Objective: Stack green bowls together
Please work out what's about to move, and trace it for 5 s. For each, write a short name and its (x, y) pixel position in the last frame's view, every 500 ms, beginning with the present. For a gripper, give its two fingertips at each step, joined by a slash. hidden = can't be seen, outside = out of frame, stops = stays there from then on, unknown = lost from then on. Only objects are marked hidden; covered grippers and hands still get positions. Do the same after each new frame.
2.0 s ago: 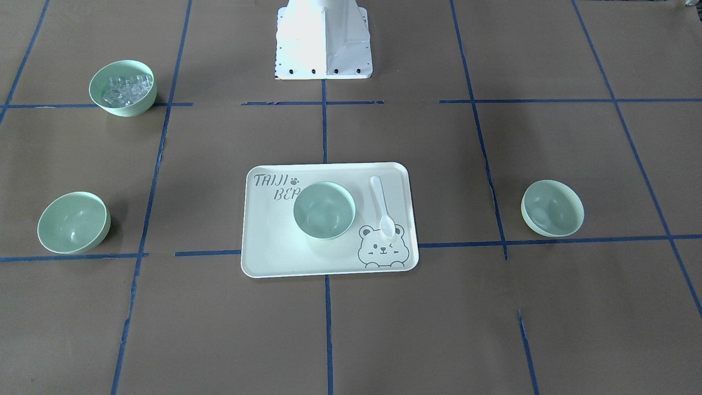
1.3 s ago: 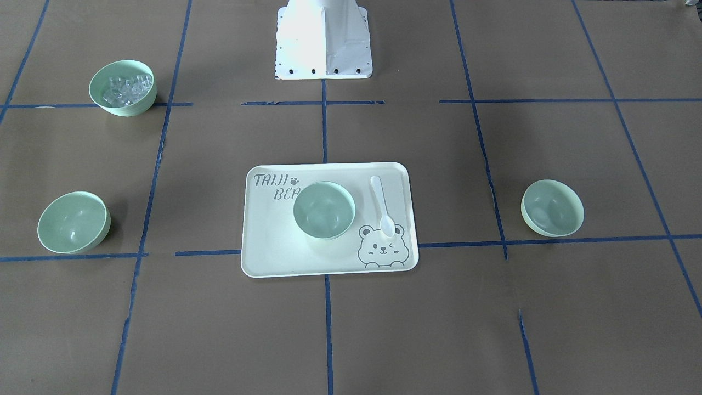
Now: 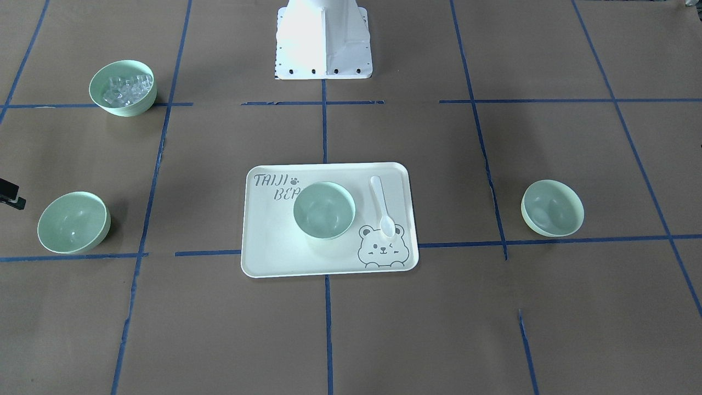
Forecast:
green bowl: (73, 223) (73, 223) (74, 223) (98, 226) (176, 211) (286, 187) (304, 193) (318, 201) (329, 208) stops
robot's left gripper: outside outside outside outside outside outside outside outside outside outside/(661, 166) (606, 206)/(568, 203)
robot's right gripper: (23, 206)/outside (62, 224)/(23, 226) (72, 233)/(47, 233) (73, 232)/(71, 232) (169, 210)/(167, 210) (270, 187)/(268, 187) (294, 193)/(292, 193) (297, 201)/(296, 201) (303, 203)/(298, 202) (313, 198)/(283, 194) (241, 194)/(203, 189)

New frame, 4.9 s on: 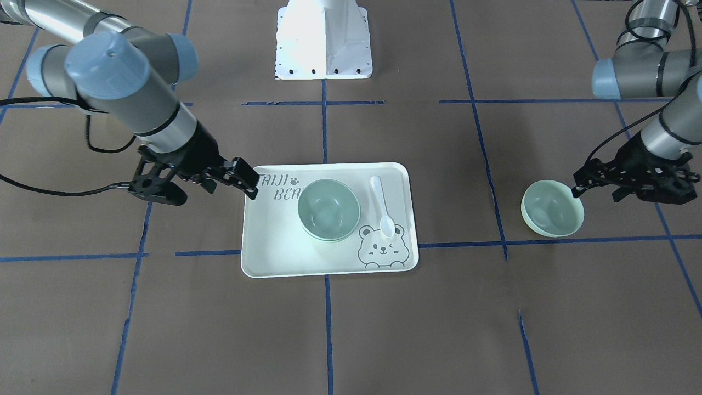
green bowl: (552, 208) (552, 208) (549, 208) (466, 204) (385, 199) (342, 197) (336, 199) (332, 204) stops
robot's left gripper: (613, 202)/(575, 197) (595, 216)/(563, 215) (579, 217)/(566, 217) (539, 215)/(537, 215) (415, 205)/(413, 205) (370, 199)/(368, 199) (361, 206)/(359, 206) (365, 208)/(347, 208) (434, 204)/(392, 198) (610, 207)/(559, 193) outside
robot's right gripper: (254, 195)/(216, 189) (219, 193)/(182, 189) (218, 192)/(180, 189) (213, 191)/(175, 187) (180, 193)/(142, 188) (170, 194)/(132, 190) (168, 194)/(131, 190) (169, 195)/(131, 191) (150, 199)/(113, 194) (18, 211)/outside outside

